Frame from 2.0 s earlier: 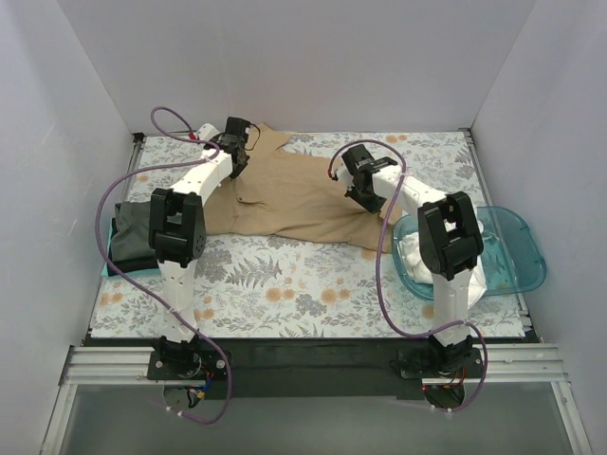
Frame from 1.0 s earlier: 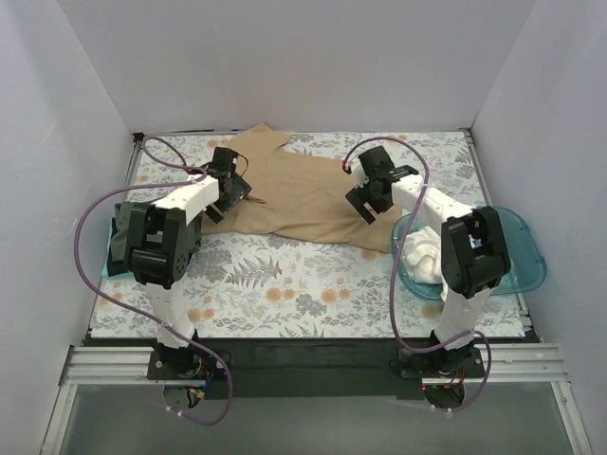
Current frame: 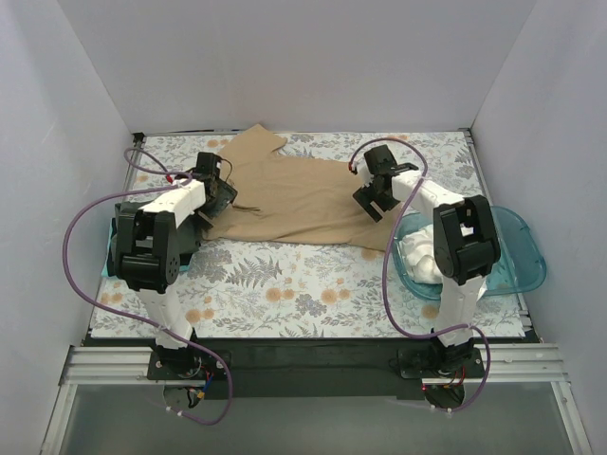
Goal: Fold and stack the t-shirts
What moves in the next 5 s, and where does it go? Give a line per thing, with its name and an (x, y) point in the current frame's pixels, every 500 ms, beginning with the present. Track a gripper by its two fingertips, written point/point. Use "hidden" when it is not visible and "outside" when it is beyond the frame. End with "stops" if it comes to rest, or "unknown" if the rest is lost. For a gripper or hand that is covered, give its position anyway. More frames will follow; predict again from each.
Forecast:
tan t-shirt: (292, 196) (292, 196) (292, 196) (292, 196) (292, 196) (292, 199) (290, 215) (289, 243) (289, 258) stops
robot's left gripper: (211, 225)/(230, 203) (231, 215)/(252, 194) (251, 189)/(271, 169) (232, 207)/(254, 187) (221, 224)/(242, 203) (219, 230)/(240, 209) (217, 261)/(237, 236) (207, 301)/(224, 272) (203, 314)/(221, 284) (209, 259)/(227, 228) (212, 186)/(232, 163)
robot's right gripper: (380, 216)/(402, 197) (375, 215)/(404, 200) (380, 227)/(411, 215) (348, 226)/(376, 218) (340, 243)/(369, 239) (344, 239)/(372, 237) (346, 258)/(375, 254) (350, 288)/(379, 285) (354, 301)/(383, 298) (347, 259)/(380, 254) (356, 234)/(388, 229)

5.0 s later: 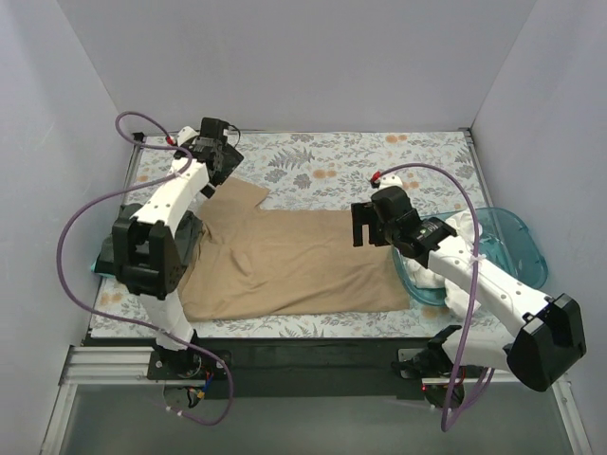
robot's left gripper: (213, 189)/(233, 165) (220, 185)/(233, 174) (222, 188)/(229, 184) (226, 186)/(227, 185) (222, 185)/(223, 184) (221, 192)/(223, 191) (222, 196)/(223, 195) stops
robot's right gripper: (355, 234)/(388, 229) (370, 235)/(401, 232) (373, 239)/(405, 237) (375, 238)/(407, 235) (370, 205)/(399, 203) (370, 208)/(390, 208) (367, 213)/(384, 216) (367, 214)/(383, 217) (368, 203)/(383, 207) (375, 206)/(383, 209) (379, 211)/(382, 212)

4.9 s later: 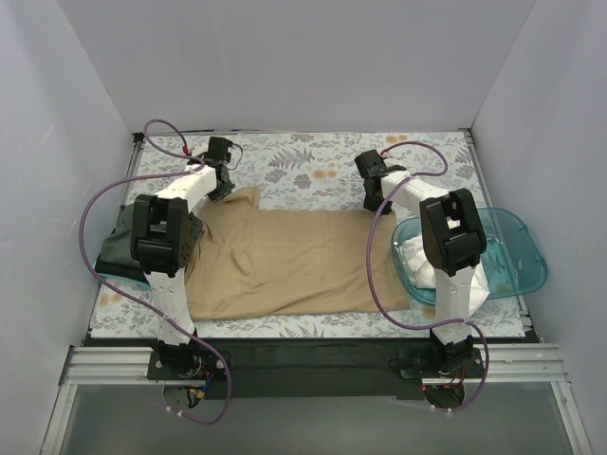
tan t-shirt: (289, 260) (289, 260) (289, 262) (290, 271) (291, 275) (292, 277) (292, 277) (292, 277) (292, 274) (303, 255) (295, 230)
robot's left gripper: (219, 198)/(221, 197) (219, 199)/(220, 198) (217, 218)/(219, 217) (214, 241)/(216, 239) (201, 254)/(202, 252) (198, 274)/(199, 272) (192, 290)/(208, 260) (217, 278)/(238, 251) (226, 274)/(249, 250) (262, 198)/(284, 180) (286, 169)/(306, 151)
robot's right gripper: (376, 210)/(384, 212) (380, 214)/(380, 214) (380, 221)/(380, 221) (389, 233)/(389, 233) (391, 235)/(391, 235) (391, 239)/(391, 239) (382, 235)/(398, 237) (358, 231)/(376, 229) (350, 253)/(366, 251) (331, 278)/(345, 275) (303, 311)/(315, 305)

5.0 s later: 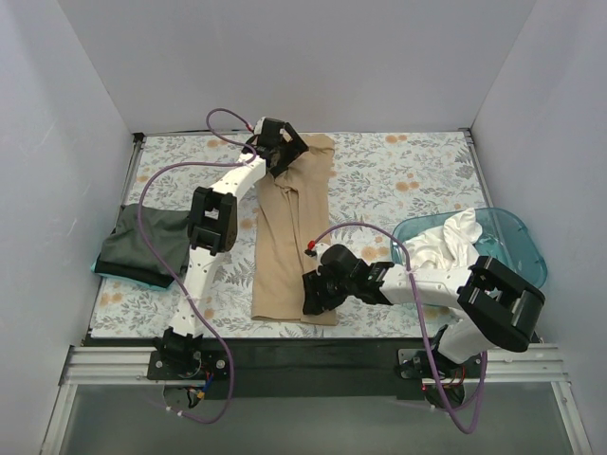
tan t-shirt: (294, 228) (294, 228) (294, 228) (294, 228) (294, 228) (294, 228) (294, 231) (295, 233) (296, 219) (296, 205) (296, 201)
robot's left gripper: (286, 169)/(306, 151) (289, 167)/(312, 150) (269, 166)/(299, 149) (250, 303)/(273, 287) (253, 314)/(259, 309) (258, 312)/(259, 311) (259, 321)/(260, 320) (260, 313)/(261, 312) (267, 264)/(269, 263) (262, 215)/(263, 214) (260, 202)/(261, 201)
robot's right gripper: (303, 311)/(315, 305) (295, 302)/(313, 289) (314, 285)/(338, 271) (333, 311)/(356, 299) (328, 317)/(345, 307) (328, 321)/(334, 318) (333, 327)/(333, 327) (330, 319)/(330, 319) (328, 262)/(328, 262) (326, 221)/(326, 221) (325, 205)/(325, 205)

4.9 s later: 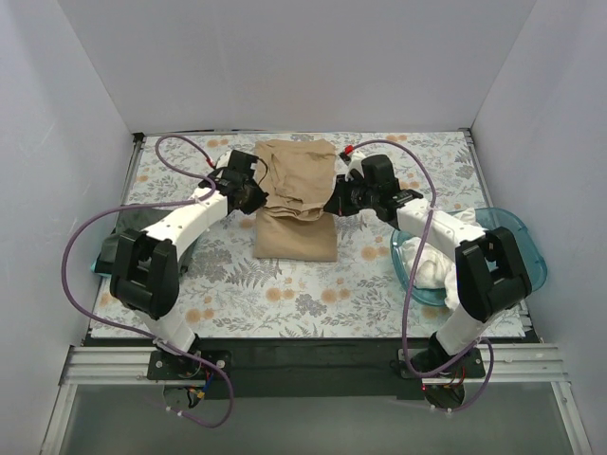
tan t-shirt: (296, 201) (296, 200) (296, 200) (296, 200) (296, 200) (296, 200) (300, 209) (307, 232) (310, 248) (311, 235) (309, 226)
robot's left gripper: (262, 203)/(263, 202) (263, 202)/(264, 201) (247, 210)/(271, 190) (240, 261)/(263, 240) (254, 257)/(260, 252) (258, 255)/(259, 254) (257, 260)/(258, 259) (262, 290)/(264, 289) (261, 296)/(262, 294) (263, 254)/(265, 253) (262, 210)/(264, 209)
robot's right gripper: (325, 207)/(325, 207) (327, 202)/(327, 202) (319, 201)/(339, 198) (326, 253)/(347, 251) (327, 256)/(343, 255) (329, 256)/(329, 256) (330, 267)/(330, 267) (338, 304)/(338, 304) (337, 318)/(337, 318) (343, 258)/(343, 258) (353, 224)/(353, 224)

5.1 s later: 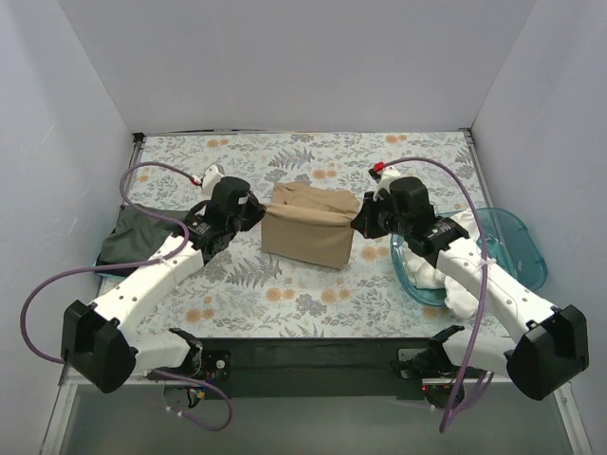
tan t-shirt: (309, 226) (310, 223) (311, 222) (311, 222) (311, 222) (311, 222) (306, 229) (279, 244) (253, 254) (216, 245) (184, 236)
robot's left gripper: (261, 207)/(263, 206) (269, 187)/(270, 186) (266, 190)/(288, 176) (260, 205)/(285, 192) (266, 214)/(291, 208) (282, 216)/(288, 215) (272, 228)/(275, 228) (247, 236)/(249, 236) (219, 244)/(222, 244) (187, 223)/(190, 224) (167, 215)/(171, 215)
robot's right gripper: (352, 223)/(352, 223) (355, 211)/(355, 211) (353, 204)/(364, 204) (357, 194)/(379, 192) (372, 232)/(396, 224) (377, 241)/(402, 234) (380, 244)/(407, 237) (379, 248)/(406, 242) (379, 249)/(406, 244) stops

